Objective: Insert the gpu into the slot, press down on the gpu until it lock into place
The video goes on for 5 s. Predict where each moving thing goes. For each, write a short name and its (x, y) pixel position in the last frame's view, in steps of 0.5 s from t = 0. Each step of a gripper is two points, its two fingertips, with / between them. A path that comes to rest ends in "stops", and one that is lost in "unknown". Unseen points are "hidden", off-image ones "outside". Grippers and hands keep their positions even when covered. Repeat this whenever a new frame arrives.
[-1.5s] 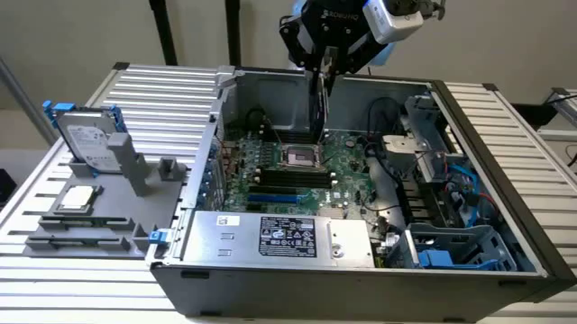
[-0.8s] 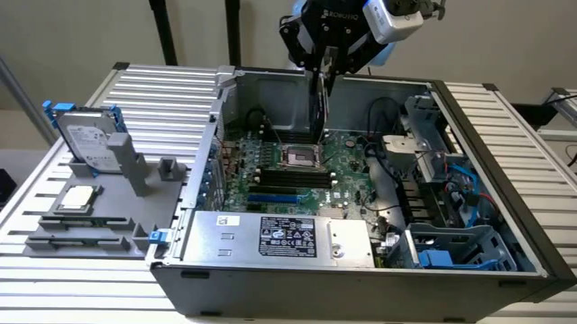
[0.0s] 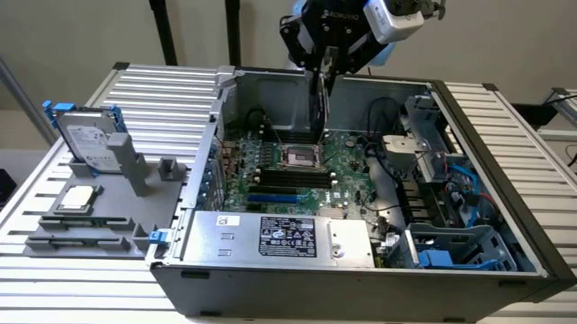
graphics card with black cooler: (319, 103) (318, 103) (318, 104) (317, 104) (316, 104) (315, 105) (314, 106) (313, 107) (312, 108) stops
gripper: (324, 90)/(313, 89) (323, 90)/(312, 90) (322, 91)/(311, 91) (322, 91)/(311, 92) (321, 92)/(310, 93) (320, 93)/(310, 94) (319, 94)/(310, 96) (318, 95)/(310, 98) (318, 97)/(310, 101) (317, 100)/(310, 105) (317, 104)/(311, 108)

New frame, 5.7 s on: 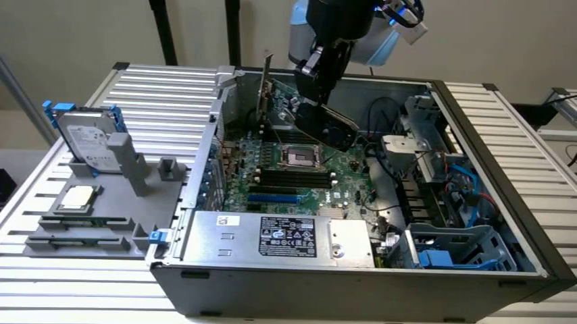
graphics card with black cooler: (308, 114) (308, 115) (308, 117) (308, 118) (309, 120) (310, 122) (311, 124) (311, 128) (311, 134) (309, 139) (304, 144)
gripper: (316, 108)/(311, 113) (315, 109)/(311, 115) (314, 108)/(311, 114) (314, 109)/(312, 115) (315, 110)/(314, 117) (317, 110)/(316, 117) (318, 112)/(318, 119) (317, 117)/(318, 124) (317, 124)/(317, 131) (316, 130)/(316, 138) (314, 135)/(314, 143)

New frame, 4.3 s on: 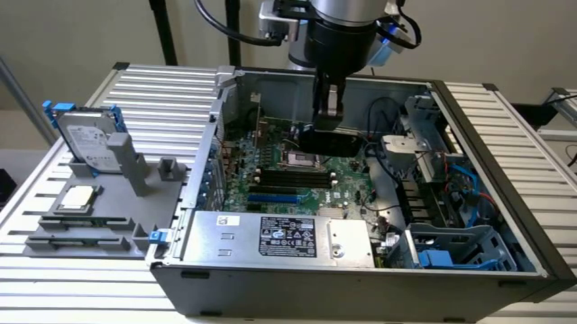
graphics card with black cooler: (311, 138) (306, 142) (301, 146) (297, 150) (291, 154) (286, 158) (280, 162) (279, 166) (279, 169) (278, 172) (276, 175)
gripper: (316, 128)/(317, 135) (315, 133)/(315, 141) (311, 137)/(311, 145) (304, 140)/(304, 149) (295, 144)/(295, 152) (288, 147)/(287, 155) (287, 151)/(287, 159) (286, 155)/(286, 163) (284, 158)/(284, 166) (284, 161)/(283, 169) (283, 163)/(282, 172)

